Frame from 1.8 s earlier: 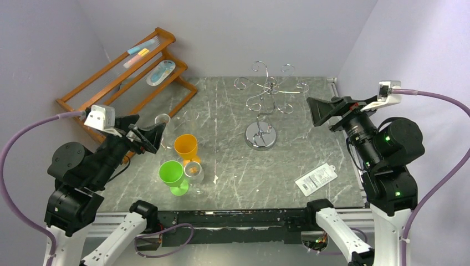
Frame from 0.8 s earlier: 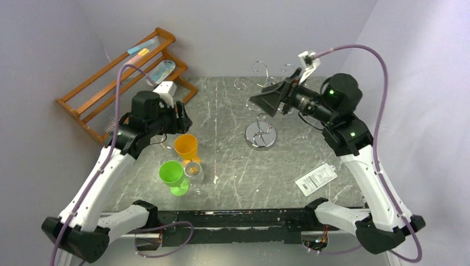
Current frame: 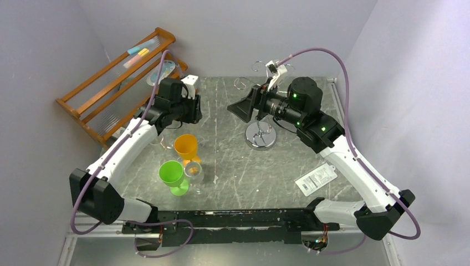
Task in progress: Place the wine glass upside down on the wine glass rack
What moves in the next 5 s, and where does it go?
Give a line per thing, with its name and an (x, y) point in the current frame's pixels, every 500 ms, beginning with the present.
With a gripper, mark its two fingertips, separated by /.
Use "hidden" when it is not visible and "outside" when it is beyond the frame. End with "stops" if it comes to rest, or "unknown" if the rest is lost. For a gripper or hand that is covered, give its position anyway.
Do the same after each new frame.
clear wine glass: (197, 120) (197, 120) (176, 95) (160, 71) (164, 66) (168, 68) (166, 71) (188, 76) (235, 91) (262, 119) (261, 133)
robot's left gripper: (194, 114)/(202, 117) (203, 118)/(204, 119) (183, 95)/(184, 95) (151, 77)/(152, 78) (150, 77)/(150, 77) (149, 85)/(149, 85) (148, 88)/(149, 88) (151, 90)/(162, 99) (158, 104)/(175, 122) (177, 105)/(194, 119) (193, 108)/(209, 117)
robot's right gripper: (228, 107)/(241, 100) (228, 110)/(240, 103) (226, 105)/(238, 102) (199, 97)/(207, 98) (180, 74)/(184, 78) (182, 59)/(182, 61) (178, 59)/(178, 60) (188, 63)/(189, 63) (250, 76)/(251, 75) (263, 113)/(265, 113) (261, 129)/(264, 128)

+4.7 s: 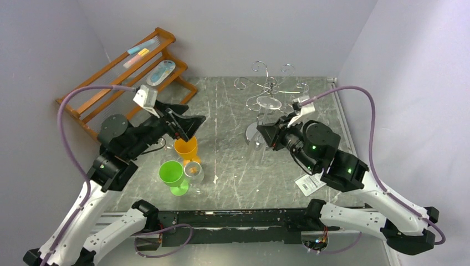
clear wine glass: (261, 134) (261, 132) (262, 128) (263, 123) (257, 122) (255, 124) (255, 126) (256, 126) stops
robot's left gripper: (188, 106)/(204, 116) (196, 109)/(211, 117) (201, 116)/(215, 122) (201, 117)/(215, 123) (201, 119)/(215, 124) (200, 120)/(215, 125) (200, 121)/(215, 126) (199, 122)/(214, 126) (197, 124)/(213, 129) (192, 126)/(209, 131) (190, 126)/(208, 131)
robot's right gripper: (261, 126)/(263, 125) (261, 125)/(264, 125) (260, 123)/(262, 123) (258, 115)/(260, 116) (252, 114)/(255, 114) (247, 116)/(250, 116) (247, 119)/(250, 118) (255, 121)/(258, 120) (258, 128)/(270, 123) (275, 140)/(286, 142) (272, 153)/(282, 162)

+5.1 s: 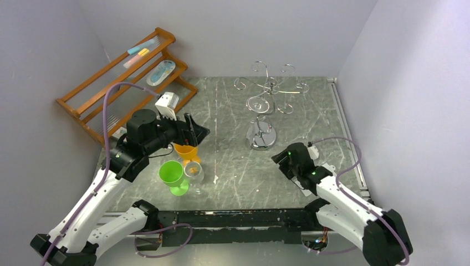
clear wine glass: (259, 126) (259, 126) (255, 121) (249, 114) stops
orange plastic wine glass: (188, 150) (188, 150) (188, 150) (188, 150) (188, 150) (190, 139) (176, 104) (175, 67) (190, 61) (184, 64) (188, 73)
chrome wine glass rack: (267, 107) (267, 107) (263, 101) (256, 95) stops
robot's left gripper: (191, 125)/(209, 130) (190, 125)/(208, 132) (186, 135)/(204, 142) (188, 140)/(204, 145) (193, 145)/(202, 148) (201, 142)/(201, 142) (179, 100)/(179, 100) (172, 71)/(173, 72) (185, 71)/(185, 71) (176, 76)/(176, 76) (185, 86)/(185, 86)
robot's right gripper: (273, 158)/(280, 166) (268, 148)/(272, 154) (260, 138)/(263, 143) (256, 131)/(259, 136) (265, 136)/(270, 142) (275, 138)/(279, 143) (271, 115)/(277, 120) (241, 116)/(245, 114) (214, 75)/(217, 75) (204, 64)/(203, 64) (202, 59)/(200, 59)

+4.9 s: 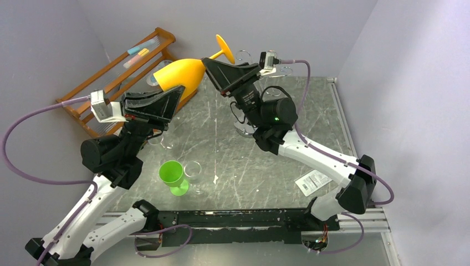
orange plastic wine glass: (189, 72) (185, 81) (196, 101) (219, 114) (223, 129) (221, 134) (217, 131) (209, 116) (212, 101) (225, 95) (232, 90)
robot's left gripper: (184, 84)/(184, 85) (185, 98)/(187, 103) (177, 109)/(191, 126) (191, 118)/(202, 130) (193, 114)/(199, 118) (208, 116)/(212, 112) (216, 120)/(216, 119) (213, 105)/(213, 105) (209, 82)/(209, 82) (225, 79)/(225, 79) (232, 70)/(232, 70)
robot's right gripper: (204, 59)/(201, 59) (199, 63)/(199, 63) (208, 82)/(208, 82) (223, 101)/(223, 101) (221, 121)/(221, 121) (217, 125)/(217, 124) (214, 128)/(214, 127) (223, 137)/(230, 123) (250, 126)/(260, 117) (263, 119)/(272, 113) (275, 118)/(284, 115)

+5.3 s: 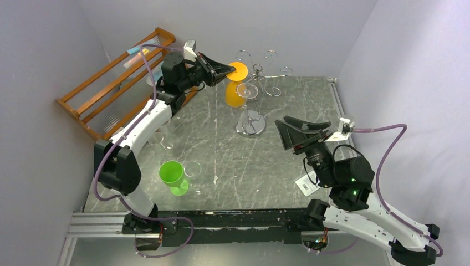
orange plastic wine glass: (236, 87) (234, 84) (227, 85) (222, 87) (225, 90) (227, 90) stops
robot's left gripper: (235, 70)/(235, 70) (232, 65)/(232, 65) (222, 62)/(222, 62) (221, 70)/(222, 69) (219, 78)/(222, 71) (196, 100)/(207, 95) (173, 119)/(192, 125) (195, 149)/(205, 157) (199, 165)/(206, 171) (200, 172)/(206, 177) (206, 176)/(207, 176)
robot's right gripper: (277, 120)/(285, 116) (276, 121)/(284, 117) (275, 122)/(283, 118) (275, 122)/(282, 118) (274, 122)/(281, 118) (264, 128)/(274, 125) (251, 131)/(262, 132) (251, 143)/(262, 146) (250, 150)/(261, 153) stops

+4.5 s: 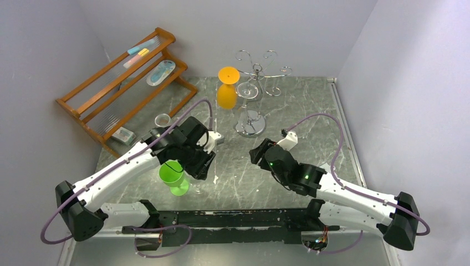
clear wine glass: (195, 176) (200, 173) (226, 152) (232, 150) (233, 148) (234, 148) (235, 148) (245, 145) (255, 142) (266, 134) (283, 115)
robot's left gripper: (201, 173)/(206, 178) (207, 176)/(207, 176) (230, 154)/(230, 155) (234, 151)/(235, 152) (236, 148)/(236, 148) (236, 150)/(237, 150) (237, 151)/(238, 152) (232, 155)/(238, 163) (225, 151)/(235, 164) (234, 136)/(245, 149) (231, 135)/(244, 145)
robot's right gripper: (251, 151)/(262, 154) (252, 150)/(263, 155) (252, 140)/(258, 147) (250, 144)/(252, 151) (249, 142)/(249, 149) (249, 139)/(249, 145) (246, 140)/(246, 142) (255, 135)/(255, 137) (262, 132)/(263, 132) (261, 130)/(262, 129) (284, 106)/(286, 106)

